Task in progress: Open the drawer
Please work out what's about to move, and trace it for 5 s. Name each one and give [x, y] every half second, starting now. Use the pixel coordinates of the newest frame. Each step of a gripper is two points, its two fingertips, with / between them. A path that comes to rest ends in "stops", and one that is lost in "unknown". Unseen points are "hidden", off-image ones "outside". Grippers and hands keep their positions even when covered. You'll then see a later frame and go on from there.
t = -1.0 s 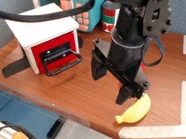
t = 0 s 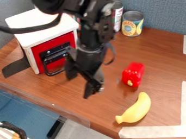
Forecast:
red-fronted wooden drawer: [48, 45] [48, 45] [48, 45] [48, 45] [48, 45] [49, 47] [54, 54] [60, 61] [63, 66] [66, 69] [67, 70]
red block: hidden hidden hidden hidden hidden hidden [46, 49] [52, 55] [56, 58] [59, 62] [60, 63]
black robot gripper: [69, 79]/[86, 98] [60, 72]/[74, 89] [54, 67]/[66, 83] [54, 66]/[65, 81] [60, 67]/[69, 79] [65, 72]/[69, 77] [71, 80]/[74, 84] [78, 86]/[82, 90] [83, 90]/[87, 95] [87, 94]/[91, 98] [86, 89]/[98, 102]

